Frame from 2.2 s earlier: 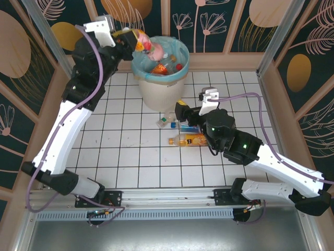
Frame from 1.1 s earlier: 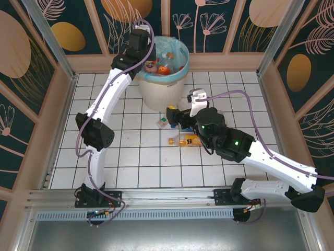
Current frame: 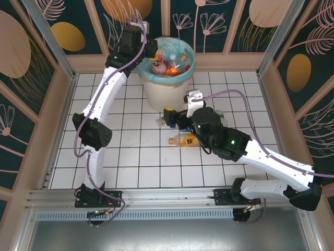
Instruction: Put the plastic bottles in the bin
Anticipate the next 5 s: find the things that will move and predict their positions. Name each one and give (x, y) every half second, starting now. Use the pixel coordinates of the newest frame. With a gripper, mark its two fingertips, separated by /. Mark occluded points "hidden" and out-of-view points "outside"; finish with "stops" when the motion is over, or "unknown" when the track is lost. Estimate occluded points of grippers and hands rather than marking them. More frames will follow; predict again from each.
pink bottle with white cap: (158, 63) (160, 64) (154, 64) (152, 65) (150, 65) stops
robot's left gripper: (149, 43)/(154, 43) (150, 47)/(155, 46) (147, 51)/(158, 50) (150, 50)/(154, 49) (155, 55)/(156, 54) (140, 30)/(145, 30) (125, 97)/(134, 98) (112, 128)/(125, 127) (118, 130)/(130, 130) stops
robot's right gripper: (168, 107)/(189, 101) (168, 107)/(188, 101) (166, 108)/(187, 102) (166, 108)/(187, 102) (166, 109)/(187, 103) (169, 107)/(187, 101) (166, 140)/(172, 127) (165, 146)/(169, 134) (168, 150)/(171, 137) (169, 144)/(170, 138) (167, 140)/(168, 136)

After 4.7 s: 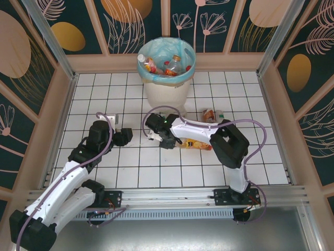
orange juice bottle: (192, 143) (189, 141) (186, 138) (182, 98) (180, 62) (177, 59) (174, 64) (172, 64) (172, 65) (175, 70) (179, 69)
robot's left gripper: (117, 129)/(130, 130) (117, 128)/(129, 128) (118, 103)/(131, 104) (118, 82)/(130, 81) (122, 72)/(134, 72) (122, 83)/(134, 82) (124, 89)/(135, 88) (123, 91)/(135, 89) stops
robot's right gripper: (169, 144)/(170, 139) (165, 138)/(167, 133) (165, 127)/(168, 123) (166, 83)/(171, 79) (172, 28)/(178, 25) (165, 40)/(170, 38) (174, 46)/(179, 45) (169, 41)/(174, 41) (166, 42)/(171, 41) (170, 54)/(175, 53) (179, 55)/(183, 55)

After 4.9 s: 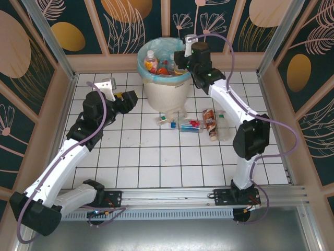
orange juice bottle: (180, 68) (179, 71) (175, 71) (172, 72) (169, 73) stops
robot's left gripper: (123, 93)/(134, 92) (123, 93)/(135, 92) (123, 96)/(135, 95) (123, 97)/(134, 95) (123, 97)/(135, 95) (123, 98)/(134, 96) (123, 98)/(135, 96) (166, 107)/(176, 113) (153, 116)/(165, 120) (129, 121)/(142, 123) (124, 134)/(137, 132)
robot's right gripper: (177, 54)/(182, 53) (177, 60)/(185, 58) (167, 65)/(175, 63) (157, 66)/(165, 65) (152, 67)/(157, 66) (148, 62)/(154, 61) (171, 65)/(180, 64) (202, 111)/(211, 111) (177, 129)/(185, 123) (169, 120)/(175, 113) (162, 120)/(166, 115)

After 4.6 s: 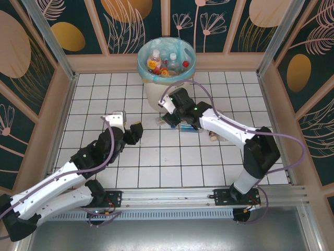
water bottle with blue cap: (188, 126) (189, 126) (189, 125) (190, 125) (192, 125) (193, 127) (195, 131) (195, 134) stops
robot's left gripper: (125, 122)/(139, 122) (125, 135)/(137, 133) (127, 137)/(139, 135) (127, 135)/(139, 134) (127, 135)/(140, 133) (128, 134)/(140, 132) (128, 134)/(141, 132) (130, 133)/(143, 132) (118, 129)/(130, 126) stops
robot's right gripper: (167, 117)/(172, 111) (164, 123)/(167, 118) (169, 127)/(172, 121) (171, 130)/(175, 124) (173, 131)/(177, 123) (175, 133)/(179, 124) (177, 133)/(181, 124) (171, 132)/(175, 122) (162, 128)/(164, 118) (158, 126)/(159, 117) (153, 128)/(154, 121)

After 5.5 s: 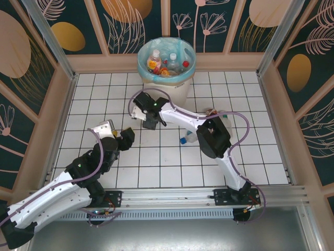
clear square bottle with white label: (169, 117) (168, 118) (166, 123) (164, 128) (160, 114) (164, 73) (173, 51) (173, 60) (174, 64) stops
robot's left gripper: (117, 131)/(129, 128) (109, 129)/(122, 125) (107, 130)/(122, 125) (110, 129)/(124, 125) (106, 107)/(125, 105) (118, 69)/(139, 71) (142, 79)/(161, 83) (144, 92)/(162, 96) (133, 93)/(153, 96) (134, 95)/(153, 99) (165, 103)/(179, 110)
robot's right gripper: (150, 125)/(152, 115) (155, 121)/(158, 112) (154, 128)/(157, 120) (152, 131)/(155, 125) (140, 114)/(143, 107) (151, 56)/(159, 49) (171, 27)/(181, 23) (166, 47)/(177, 42) (165, 41)/(176, 37) (175, 52)/(187, 50) (231, 93)/(241, 97)

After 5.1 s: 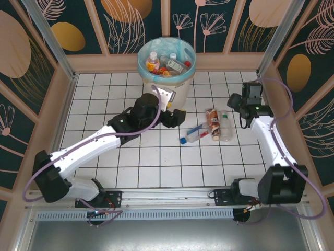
clear bottle with green neck label: (225, 126) (225, 126) (226, 125) (229, 122) (231, 119) (230, 113) (227, 109) (224, 101) (217, 83) (200, 64) (188, 58)
robot's left gripper: (171, 105)/(184, 111) (179, 112)/(191, 118) (178, 114)/(190, 119) (175, 114)/(188, 119) (173, 112)/(186, 118) (170, 106)/(184, 112) (161, 99)/(177, 105) (156, 97)/(172, 102) (148, 93)/(165, 97) (137, 92)/(154, 95) (133, 96)/(150, 97)
robot's right gripper: (233, 100)/(243, 104) (222, 113)/(231, 117) (220, 114)/(228, 117) (221, 114)/(227, 116) (230, 103)/(236, 105) (233, 95)/(239, 97) (229, 87)/(236, 89) (224, 83)/(231, 84) (221, 61)/(228, 62) (198, 44)/(206, 43) (178, 39)/(186, 38)

